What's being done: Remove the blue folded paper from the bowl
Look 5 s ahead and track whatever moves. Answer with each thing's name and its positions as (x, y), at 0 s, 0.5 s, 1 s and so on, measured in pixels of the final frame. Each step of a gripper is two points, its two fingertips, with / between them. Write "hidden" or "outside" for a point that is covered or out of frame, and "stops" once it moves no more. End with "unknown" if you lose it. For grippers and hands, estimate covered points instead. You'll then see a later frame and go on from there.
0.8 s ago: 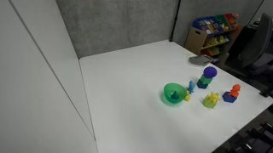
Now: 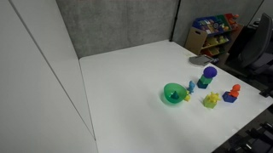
gripper: outside outside/(262, 41) (250, 35)/(235, 42) (227, 47)/(214, 52) (209, 58)/(198, 62) (200, 67)/(189, 71) (193, 73)/(183, 78) (186, 81)/(177, 86) (180, 87)/(172, 92) (180, 89)/(171, 94) (180, 92)/(171, 98)

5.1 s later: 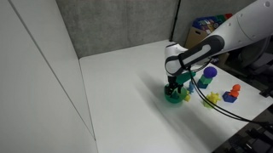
teal blue folded paper: (175, 96) (174, 92) (173, 89) (170, 89) (166, 92) (163, 95) (165, 103) (167, 108) (168, 111) stops
gripper: (180, 93)/(171, 98) (175, 94)/(172, 96) (175, 88)/(172, 90) (171, 81)/(169, 82) (164, 84)/(162, 85) (165, 92)/(163, 93) (166, 99)/(165, 101) (168, 104)/(167, 106) (169, 104)/(167, 109) (168, 95)/(162, 104) (168, 81)/(162, 90)

